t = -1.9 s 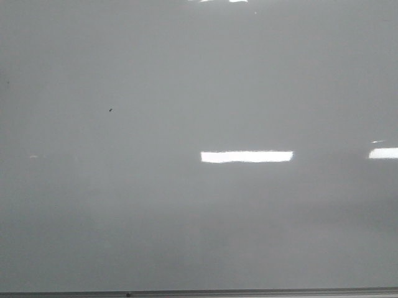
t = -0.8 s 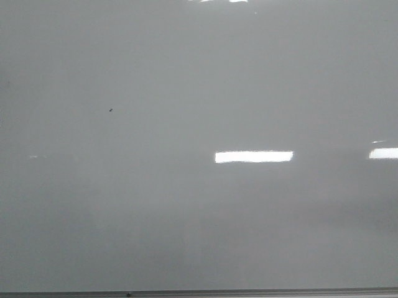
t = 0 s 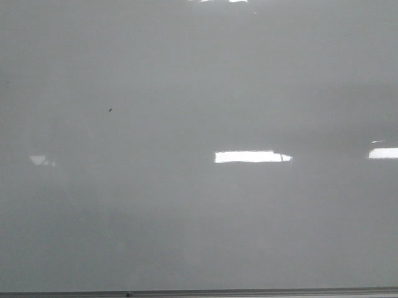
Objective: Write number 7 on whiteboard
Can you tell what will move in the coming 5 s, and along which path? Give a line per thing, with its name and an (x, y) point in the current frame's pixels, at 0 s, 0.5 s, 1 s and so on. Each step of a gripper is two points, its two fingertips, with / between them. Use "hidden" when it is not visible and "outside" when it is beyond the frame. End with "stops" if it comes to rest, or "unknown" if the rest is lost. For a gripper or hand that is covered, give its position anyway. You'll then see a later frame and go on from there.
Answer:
black whiteboard marker with taped red piece: hidden hidden hidden hidden hidden hidden hidden (65, 41) (72, 43) (91, 44) (125, 46)
left gripper: outside outside outside outside outside outside outside (61, 105)/(73, 81) (67, 110)/(80, 86) (71, 114)/(84, 89) outside
right gripper: outside outside outside outside outside outside outside (359, 32)/(374, 40) (209, 20)/(205, 15) (134, 15)/(119, 1) (166, 20)/(150, 4)

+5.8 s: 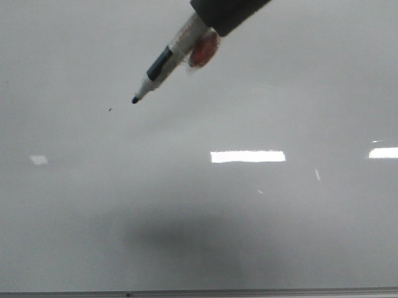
black whiteboard marker with taped red piece: (179, 49) (205, 54) (202, 66) (178, 83) (187, 126) (158, 165) (108, 117) (67, 71) (24, 53) (20, 50) hidden
left gripper: outside outside outside outside outside outside outside outside (24, 132)/(34, 96) (25, 121)/(34, 88) outside
right gripper: (216, 29)/(200, 9) (232, 42)/(222, 24) (221, 57)/(214, 41) (192, 73)/(186, 59) (201, 115)/(193, 103) (175, 152)/(163, 137) (139, 98)/(119, 78) (117, 45)/(91, 20) (83, 26)/(56, 4) (72, 21)/(46, 1) outside

